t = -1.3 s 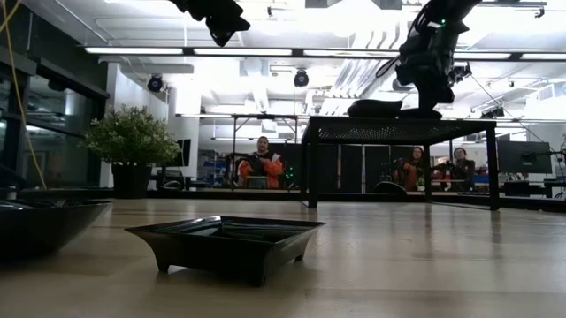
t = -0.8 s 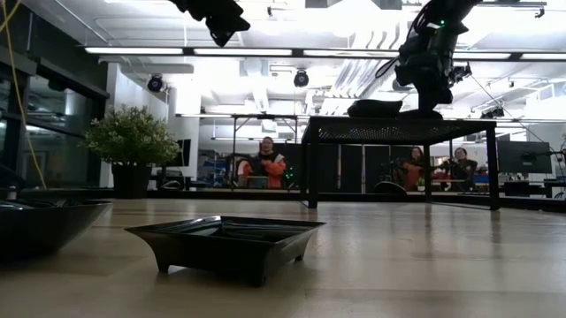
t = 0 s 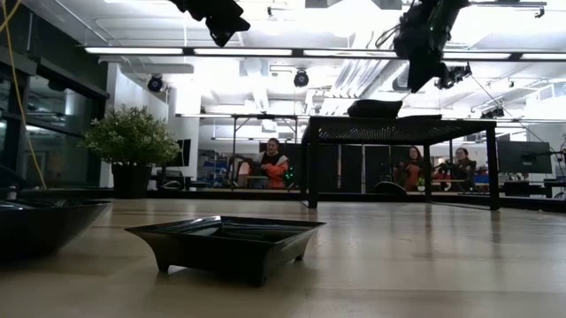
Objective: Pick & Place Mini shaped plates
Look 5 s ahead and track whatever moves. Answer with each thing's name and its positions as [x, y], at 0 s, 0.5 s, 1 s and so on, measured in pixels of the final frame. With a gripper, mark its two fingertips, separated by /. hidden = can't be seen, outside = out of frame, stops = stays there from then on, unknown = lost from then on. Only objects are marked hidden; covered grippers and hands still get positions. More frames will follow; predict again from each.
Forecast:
robot's left gripper: [245, 27]/[239, 13] [246, 27]/[240, 14] [246, 29]/[240, 16] [242, 32]/[236, 20] [229, 43]/[223, 29] [217, 62]/[215, 46] [155, 91]/[156, 74] [102, 130]/[101, 117] [87, 155]/[82, 147] [78, 166]/[68, 161] [58, 191]/[44, 187]
robot's right gripper: [409, 89]/[413, 93] [410, 72]/[414, 76] [411, 54]/[414, 59] [410, 35]/[413, 40] [411, 29]/[413, 36] [436, 37]/[436, 47] [448, 27]/[446, 40] [463, 16]/[458, 30] [473, 21]/[467, 36] [476, 14]/[469, 30] [478, 12]/[471, 28]

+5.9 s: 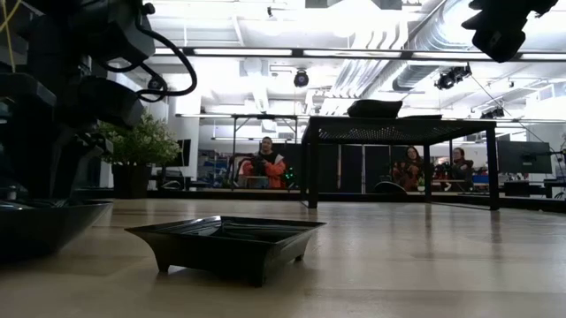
black square mini plate: hidden hidden hidden hidden [78, 194] [118, 171] [160, 146] [186, 126] [239, 89] [278, 32] [281, 22]
robot's left gripper: [64, 200]/[48, 197] [63, 202]/[46, 199] [57, 201]/[52, 200] [54, 200]/[54, 200] [76, 184]/[76, 184] [120, 152]/[120, 152] [152, 131]/[152, 131] [178, 110]/[178, 110] [216, 88]/[216, 88] [266, 22]/[266, 22] [263, 16]/[263, 16]
robot's right gripper: [472, 10]/[465, 26] [471, 8]/[464, 25] [470, 6]/[463, 22] [469, 4]/[463, 21] [469, 4]/[463, 21] outside/[460, 17] [464, 2]/[458, 19] [458, 6]/[453, 22] [454, 10]/[450, 24] [422, 2]/[421, 14] outside/[378, 3]

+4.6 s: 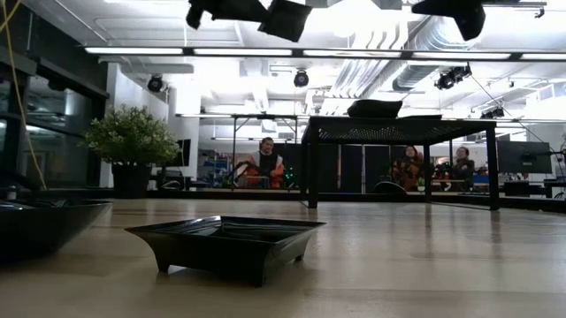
black square mini plate: [285, 20] [279, 23] [284, 19] [286, 19] [287, 20] [288, 20] [288, 21] [288, 21] [303, 31] [317, 39] [332, 43]
robot's left gripper: [265, 18]/[265, 18] [263, 18]/[263, 18] [269, 14]/[269, 14] [269, 15]/[269, 15] [270, 14]/[270, 14] [270, 14]/[270, 14] [273, 17]/[273, 17] [271, 16]/[279, 14] [270, 12]/[278, 12] outside [234, 16]/[241, 12]
robot's right gripper: outside/[412, 10] outside/[371, 4] [330, 10]/[335, 18] [299, 15]/[306, 21] [296, 24]/[302, 30] [299, 25]/[299, 25] [299, 26]/[299, 26] [299, 27]/[299, 27] [305, 40]/[305, 40] [324, 45]/[325, 45] [343, 44]/[343, 44]

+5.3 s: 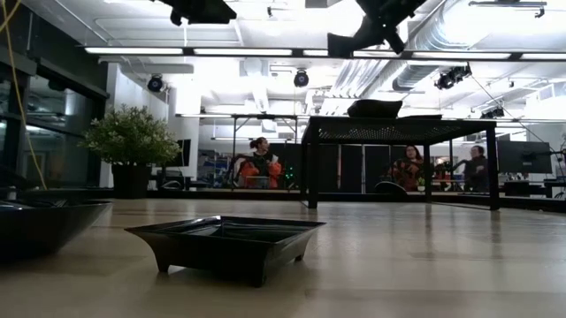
black square mini plate: [341, 46] [330, 72] [322, 80] [324, 89] [329, 98] [333, 104] [335, 103] [336, 99] [337, 97] [337, 98] [334, 102]
robot's left gripper: [229, 18]/[235, 14] [229, 23]/[234, 19] [229, 24]/[234, 19] [229, 26]/[234, 21] stops
robot's right gripper: [348, 50]/[348, 50] [337, 73]/[337, 73] [329, 84]/[329, 84] [331, 95]/[331, 95] [337, 99]/[337, 99] [344, 105]/[344, 105] [345, 105]/[345, 105] [347, 98]/[347, 98] stops

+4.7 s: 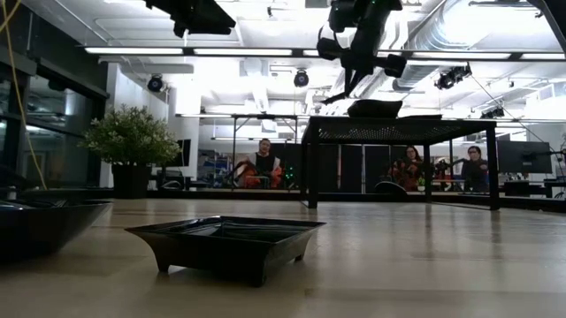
black square mini plate: [335, 98] [334, 105] [332, 110] [333, 110] [333, 110] [333, 110] [333, 111] [334, 111] [334, 113] stops
robot's left gripper: [229, 29]/[233, 23] [229, 29]/[233, 23] [229, 29]/[233, 23] [229, 29]/[233, 23] [229, 29]/[233, 23] [229, 29]/[233, 23] [229, 29]/[233, 23] [229, 29]/[233, 23] [229, 29]/[233, 23] [226, 28]/[229, 22] [217, 36]/[219, 28]
robot's right gripper: [347, 96]/[347, 96] [347, 98]/[347, 98] [344, 107]/[344, 107] [346, 107]/[346, 107] [346, 107]/[346, 107] [346, 107]/[346, 107] [346, 107]/[346, 107] [347, 107]/[347, 107] [345, 107]/[352, 108] [350, 87]/[358, 91] [347, 69]/[354, 73]

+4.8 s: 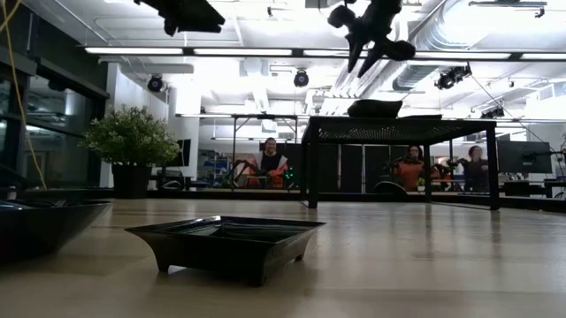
black square footed plate: [226, 246] [226, 246] [226, 246] [226, 246] [226, 246] [248, 228] [273, 206] [268, 211] [252, 233] [248, 238] [248, 238]
robot's left gripper: [220, 28]/[223, 20] [211, 42]/[212, 31] [201, 21]/[201, 3] [188, 15]/outside [166, 11]/outside [143, 7]/outside [138, 9]/outside stops
robot's right gripper: [350, 74]/[358, 78] [342, 55]/[349, 60] [323, 28]/[329, 37] [323, 42]/[327, 59] [316, 41]/[317, 65] [274, 148]/[281, 167] [286, 218]/[296, 227] [291, 219]/[301, 229] [284, 205]/[297, 218] [292, 182]/[312, 202] [286, 184]/[320, 207]

